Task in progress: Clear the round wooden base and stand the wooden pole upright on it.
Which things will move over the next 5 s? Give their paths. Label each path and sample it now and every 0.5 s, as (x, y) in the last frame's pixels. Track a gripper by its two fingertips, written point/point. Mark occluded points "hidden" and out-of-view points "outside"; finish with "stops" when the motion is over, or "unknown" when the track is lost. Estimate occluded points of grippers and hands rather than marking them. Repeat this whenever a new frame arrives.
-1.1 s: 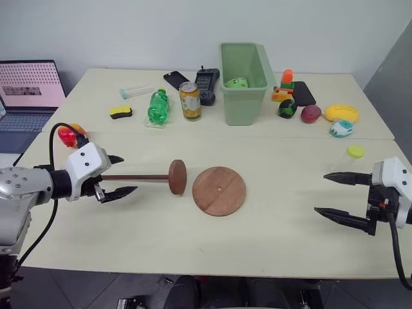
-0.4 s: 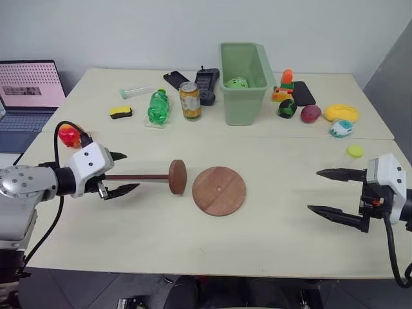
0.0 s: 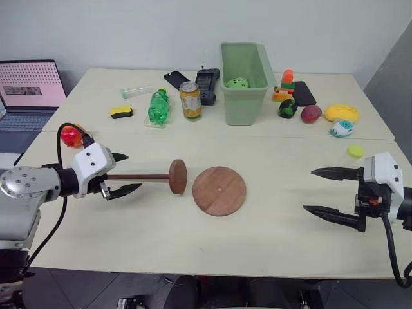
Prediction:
wooden pole with round disc: (158, 177) (158, 177) (158, 177) (158, 177) (159, 174) (175, 130) (200, 79) (219, 103) (229, 115) (230, 119) (227, 119)
left gripper: (129, 157)/(142, 184) (142, 158)/(151, 187) (145, 164)/(153, 189) (151, 167)/(158, 187) (157, 171)/(161, 180) (178, 139)/(180, 146) (208, 101)/(211, 108) (230, 123)/(234, 127) (240, 132)/(244, 137) (241, 135)/(244, 140) (238, 136)/(242, 141)
right gripper: (311, 172)/(303, 206) (281, 167)/(276, 205) (254, 176)/(252, 214) (251, 178)/(247, 215) (249, 179)/(246, 217) (257, 177)/(251, 215) (267, 175)/(257, 212) (267, 177)/(255, 215) (265, 180)/(253, 217) stops

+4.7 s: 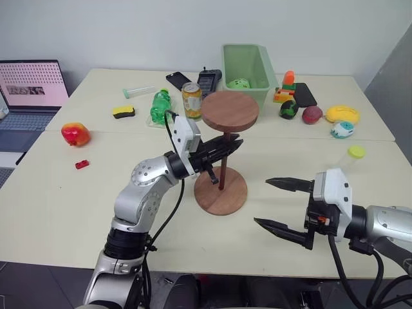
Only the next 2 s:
wooden pole with round disc: (229, 119) (226, 120) (222, 122) (219, 123) (225, 129)
left gripper: (239, 135)/(243, 140) (238, 136)/(241, 141) (232, 142)/(237, 148) (227, 148)/(233, 155) (223, 155)/(233, 167)

